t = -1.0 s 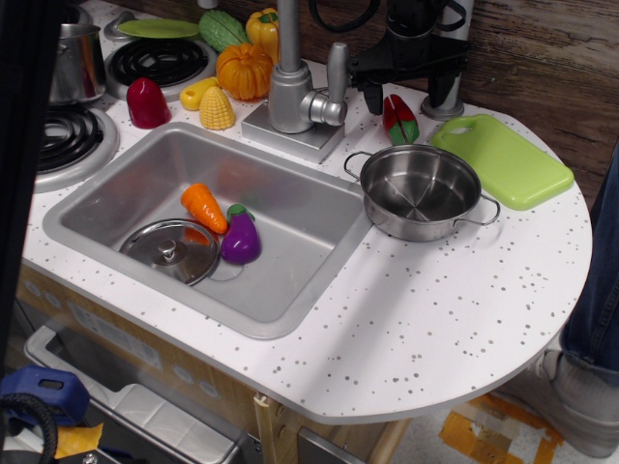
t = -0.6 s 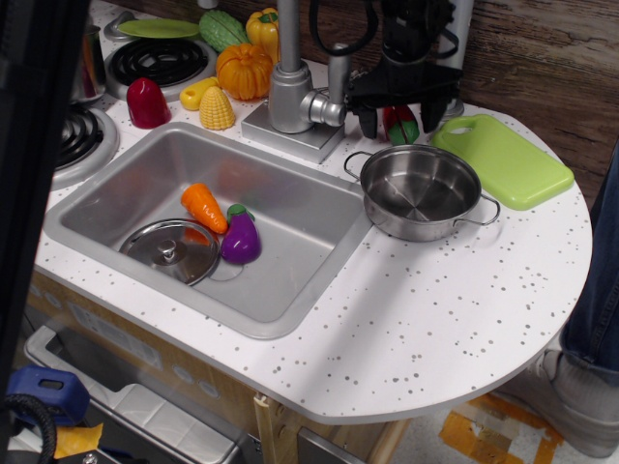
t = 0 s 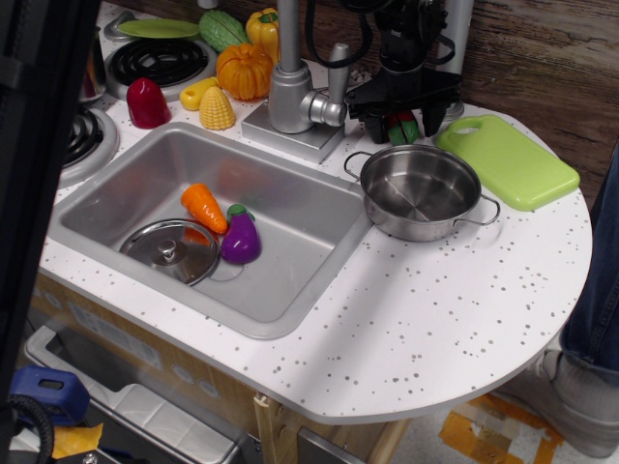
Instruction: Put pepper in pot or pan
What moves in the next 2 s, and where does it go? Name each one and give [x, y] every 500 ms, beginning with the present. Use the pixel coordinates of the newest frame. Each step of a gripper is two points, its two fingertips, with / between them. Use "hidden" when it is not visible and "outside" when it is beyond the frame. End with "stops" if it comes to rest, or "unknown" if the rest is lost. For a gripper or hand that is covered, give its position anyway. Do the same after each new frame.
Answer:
red pepper with green top: [400, 120] [403, 114] [414, 85] [416, 125] [427, 186]
black robot gripper: [378, 143]/[430, 135] [382, 132]/[426, 127] [389, 103]/[435, 99] [389, 140]/[439, 130] [398, 179]/[456, 157]

